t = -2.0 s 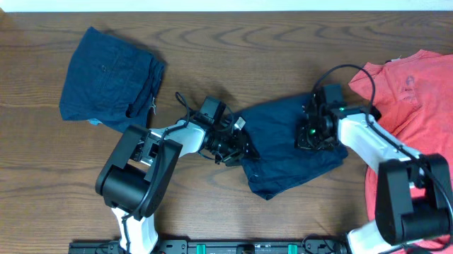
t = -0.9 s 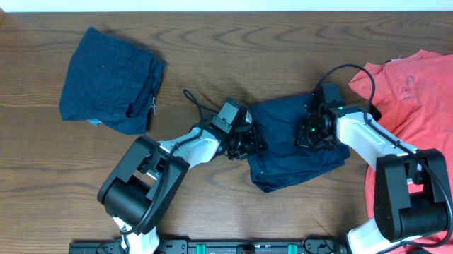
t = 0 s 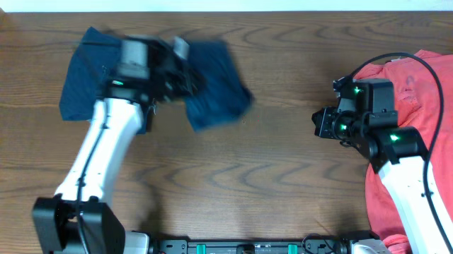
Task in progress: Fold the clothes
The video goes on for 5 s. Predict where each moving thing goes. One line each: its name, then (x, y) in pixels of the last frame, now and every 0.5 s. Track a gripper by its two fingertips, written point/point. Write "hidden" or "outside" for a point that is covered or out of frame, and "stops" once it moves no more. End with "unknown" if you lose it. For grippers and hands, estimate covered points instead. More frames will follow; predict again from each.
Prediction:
folded navy blue shorts: (210, 85) (135, 63) (109, 66) (109, 69) (111, 70) (109, 72) stops
robot's left gripper: (196, 72)/(197, 71) (97, 51)/(98, 50) (85, 97)/(100, 78) (64, 89)/(71, 82) (102, 78)/(105, 77) (98, 79)/(115, 71) (99, 84)/(144, 94) (94, 121)/(143, 130) stops
robot's right gripper: (314, 116)/(316, 116) (315, 118)/(316, 118) (315, 118)/(316, 119) (314, 118)/(316, 118) (317, 115)/(319, 116) (316, 116)/(316, 116) (312, 133)/(331, 129) (309, 151)/(346, 143) (308, 155)/(344, 149) (326, 135)/(368, 135) (349, 142)/(395, 142)

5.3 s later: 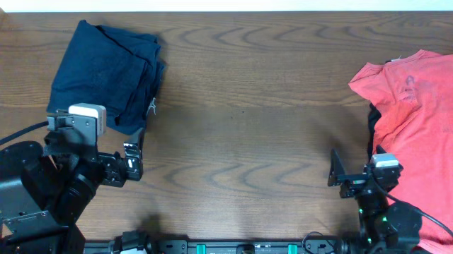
robot's left gripper: (94, 121)/(143, 130) (94, 121)/(143, 131) (94, 121)/(143, 131) (94, 122)/(143, 131) (94, 122)/(143, 131) (100, 122)/(149, 133) (117, 121)/(163, 135) (117, 140)/(160, 146) (126, 139)/(165, 142) (127, 144)/(165, 146) (127, 144)/(165, 146)
robot's right gripper: (333, 150)/(375, 146) (321, 147)/(360, 141) (327, 140)/(369, 133) (320, 145)/(358, 138) stops

